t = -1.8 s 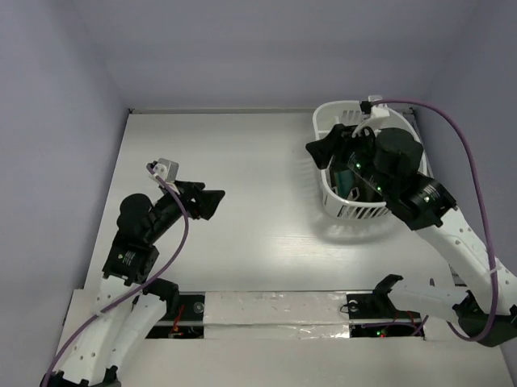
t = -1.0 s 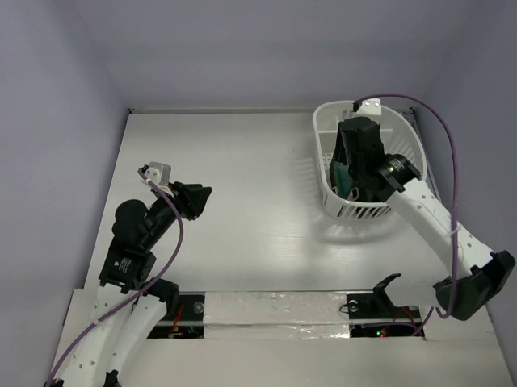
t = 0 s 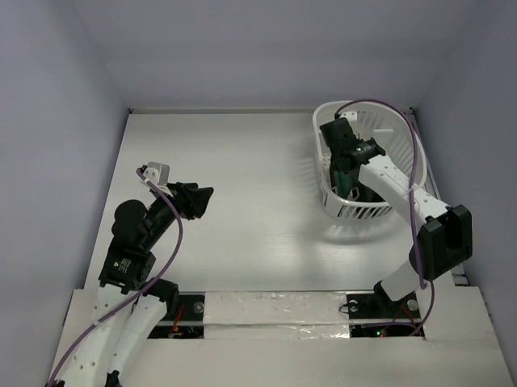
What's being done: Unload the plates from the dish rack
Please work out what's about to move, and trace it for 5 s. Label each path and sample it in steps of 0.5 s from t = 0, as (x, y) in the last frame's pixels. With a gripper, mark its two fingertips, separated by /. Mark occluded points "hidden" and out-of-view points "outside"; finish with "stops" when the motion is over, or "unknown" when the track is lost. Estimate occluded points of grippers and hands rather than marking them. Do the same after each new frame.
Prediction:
teal square plate with dark rim: (343, 167) (344, 166) (349, 162) (359, 146) (321, 138) (249, 160) (214, 171) (206, 172) stops
left gripper: (198, 185)/(213, 189) (198, 185)/(214, 189) (198, 185)/(214, 189) (197, 184)/(215, 189) (191, 182)/(215, 188) (187, 181)/(213, 187) (187, 181)/(212, 187) (187, 181)/(212, 188) (187, 181)/(212, 188) (193, 183)/(206, 186) (195, 183)/(206, 186)
right gripper: (335, 169)/(344, 168) (338, 168)/(344, 168) (344, 163)/(349, 163) (363, 152)/(368, 153) (337, 145)/(342, 148) (266, 156)/(270, 159) (229, 166)/(234, 170) (216, 169)/(230, 176) (221, 167)/(236, 174) (281, 158)/(294, 162) (354, 164)/(371, 165)

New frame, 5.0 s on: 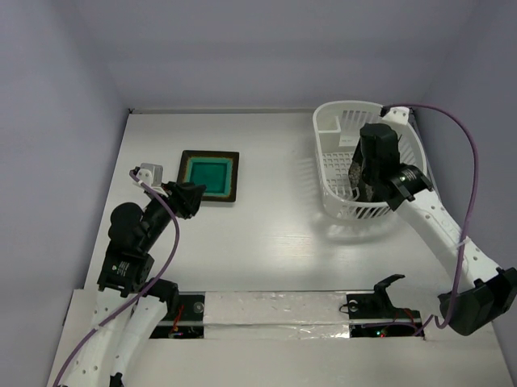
black floral square plate: (363, 171) (363, 171) (363, 171) (363, 171) (363, 170) (362, 164) (363, 130) (272, 147) (220, 162) (212, 165) (208, 169)
right gripper: (354, 164)/(371, 165) (352, 168)/(369, 169) (352, 171)/(367, 172) (355, 172)/(363, 173) (357, 172)/(363, 172) (357, 167)/(363, 167) (371, 148)/(376, 151) (287, 154)/(292, 158) (237, 163)/(242, 167) (229, 168)/(234, 171) (225, 169)/(232, 174)

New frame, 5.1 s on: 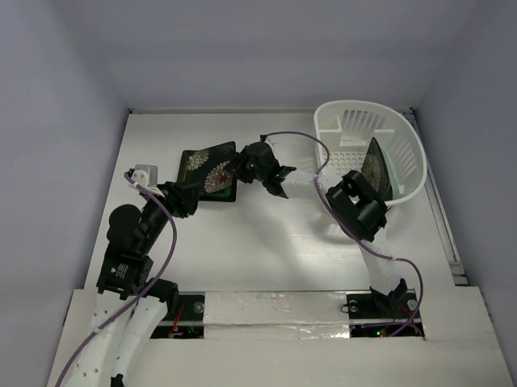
black floral square plate: (377, 171) (377, 171) (377, 171) (377, 171) (377, 171) (377, 171) (377, 170) (375, 164) (370, 162) (353, 149) (282, 147)
left gripper: (186, 181)/(201, 184) (186, 181)/(201, 184) (186, 181)/(201, 184) (192, 182)/(198, 184) (192, 186)/(198, 187) (197, 190)/(204, 193) (191, 193)/(205, 196) (191, 193)/(205, 196) (191, 193)/(205, 196) (191, 192)/(204, 195) (187, 190)/(201, 193)
right gripper: (225, 168)/(233, 175) (229, 173)/(243, 181) (246, 167)/(250, 172) (304, 139)/(306, 160) (357, 171)/(377, 173) (360, 174)/(378, 174) (364, 168)/(373, 168) (367, 168)/(373, 168) (361, 164)/(367, 164) (349, 153)/(354, 153) (294, 151)/(299, 154)

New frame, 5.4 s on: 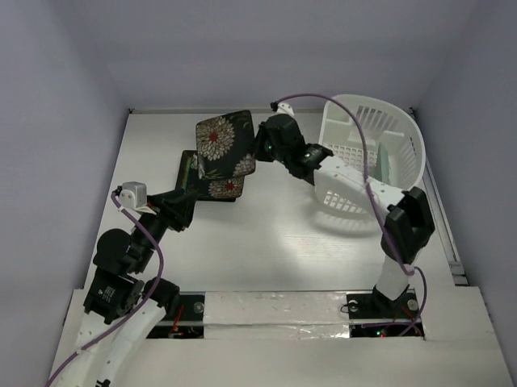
black floral square plate: (225, 145) (218, 159) (220, 169) (219, 172) (217, 173) (216, 173) (216, 173) (215, 173) (208, 175) stops
left gripper: (183, 189)/(198, 191) (182, 187)/(197, 190) (182, 186)/(196, 189) (182, 186)/(197, 189) (183, 186)/(197, 189) (183, 186)/(197, 189) (184, 186)/(198, 189) (188, 187)/(198, 189) (184, 187)/(197, 190) (183, 188)/(196, 190) (183, 191)/(186, 192)
right gripper: (250, 150)/(255, 154) (241, 164)/(246, 167) (242, 172)/(246, 176) (239, 173)/(247, 179) (237, 171)/(246, 178) (237, 167)/(244, 174) (242, 170)/(246, 176) (242, 176)/(246, 181) (237, 177)/(241, 181) (232, 164)/(241, 177) (322, 154)/(330, 162)

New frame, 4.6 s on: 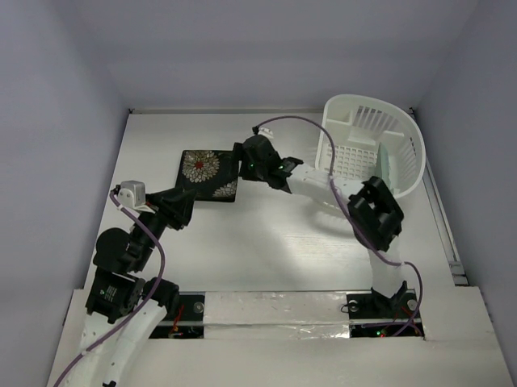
pale green rectangular plate: (384, 170) hidden (384, 170) (384, 170) (384, 170) (376, 169) (387, 162) (375, 136) (252, 137) (227, 155) (219, 172)
left gripper: (183, 188)/(196, 190) (183, 191)/(185, 193) (185, 200)/(193, 203) (183, 205)/(192, 210) (183, 205)/(192, 210) (183, 206)/(192, 211) (183, 205)/(193, 210) (185, 203)/(197, 210) (190, 200)/(202, 205) (189, 198)/(202, 203) (188, 196)/(201, 200)
right gripper: (232, 162)/(241, 176) (336, 152)/(344, 160) (359, 169)/(377, 175) (369, 171)/(384, 174) (371, 177)/(383, 179) (355, 178)/(363, 180) (363, 160)/(369, 161) (372, 148)/(378, 149) (261, 144)/(267, 149) (236, 161)/(241, 165) (230, 177)/(235, 180)

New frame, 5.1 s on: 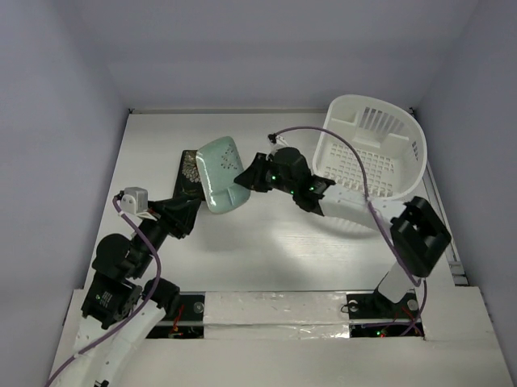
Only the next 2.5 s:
pale green rectangular plate: (223, 175) (233, 243) (240, 243) stops
left gripper: (188, 196)/(201, 200) (195, 192)/(201, 195) (196, 190)/(201, 194) (186, 190)/(208, 195) (182, 189)/(208, 194) (171, 182)/(199, 188)
right gripper: (234, 180)/(239, 183) (246, 241)/(251, 242) (254, 242)/(261, 246) (270, 213)/(278, 224) (371, 170)/(384, 172) (358, 178)/(372, 203)

